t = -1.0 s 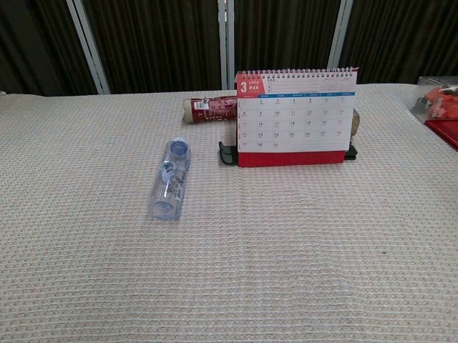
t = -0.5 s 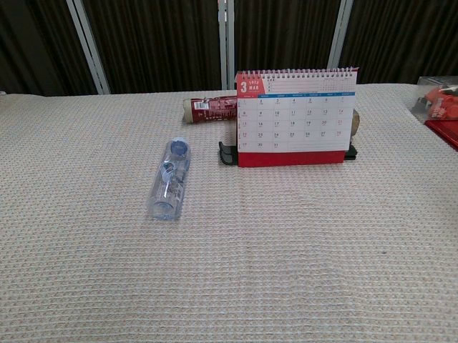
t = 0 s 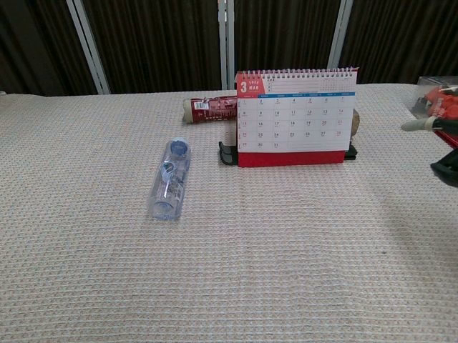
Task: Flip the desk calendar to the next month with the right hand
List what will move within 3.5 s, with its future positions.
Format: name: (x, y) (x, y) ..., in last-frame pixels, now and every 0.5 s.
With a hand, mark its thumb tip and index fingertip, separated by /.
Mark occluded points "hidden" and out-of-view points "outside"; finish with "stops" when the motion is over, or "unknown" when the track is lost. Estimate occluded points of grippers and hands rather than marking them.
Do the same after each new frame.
desk calendar: (295, 118) (295, 118) (295, 118) (287, 115) (274, 111) stops
black clamp holder: (288, 153) (288, 153) (288, 153) (281, 151) (271, 148) stops
right robot hand: (455, 194)/(401, 127) (414, 202)/(366, 144) (386, 200)/(344, 147) (358, 189)/(323, 139) (325, 171)/(292, 123) (306, 122)/(276, 71) (301, 78)/(282, 25) (304, 95)/(289, 46)

